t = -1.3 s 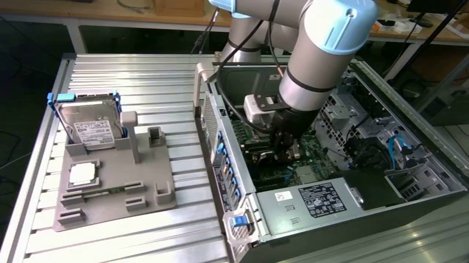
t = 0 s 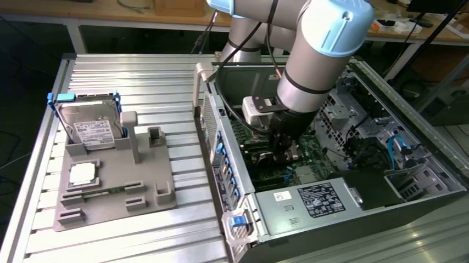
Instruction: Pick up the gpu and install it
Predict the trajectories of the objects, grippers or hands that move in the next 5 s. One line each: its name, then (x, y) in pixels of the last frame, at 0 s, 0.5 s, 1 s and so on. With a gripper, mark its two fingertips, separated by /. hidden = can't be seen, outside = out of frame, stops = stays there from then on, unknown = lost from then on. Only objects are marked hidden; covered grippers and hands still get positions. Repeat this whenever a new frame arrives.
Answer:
gripper: (268, 154)/(270, 161) (267, 155)/(269, 162) (267, 155)/(269, 162) (267, 155)/(269, 162) (267, 155)/(269, 162) (266, 153)/(270, 163) (268, 150)/(271, 160) (269, 147)/(273, 157) (270, 145)/(274, 154) (272, 149)/(272, 150) (272, 149)/(272, 150)

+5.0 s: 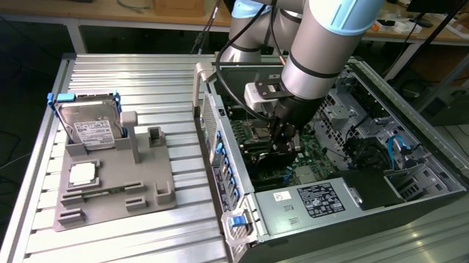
gripper: (272, 149)/(272, 150) (272, 149)/(272, 150) (272, 149)/(272, 150) (273, 148)/(273, 149) (273, 147)/(273, 147) (276, 146)/(276, 146) (273, 146)/(273, 146) (268, 145)/(268, 145) (262, 144)/(262, 144) (257, 142)/(257, 143) (253, 141)/(253, 142)

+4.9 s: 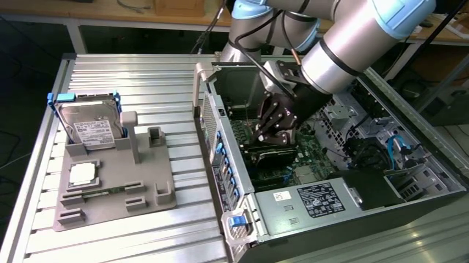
gripper: (255, 142)/(255, 142) (249, 141)/(249, 141) (247, 141)/(247, 141) (245, 140)/(245, 140) (242, 141)/(242, 141) (241, 142)/(241, 142) (241, 142)/(241, 143) (241, 143)/(241, 143) (238, 143)/(238, 143) (235, 144)/(235, 144) (234, 146)/(234, 146)

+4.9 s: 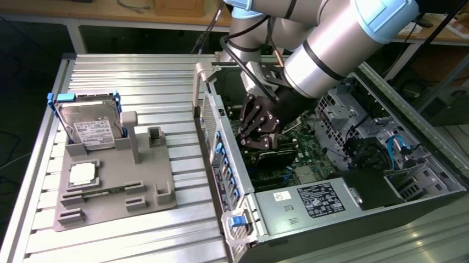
gripper: (235, 146)/(235, 146) (234, 147)/(235, 147) (237, 146)/(238, 146) (238, 155)/(238, 155) (240, 152)/(240, 152) (236, 146)/(236, 146) stops

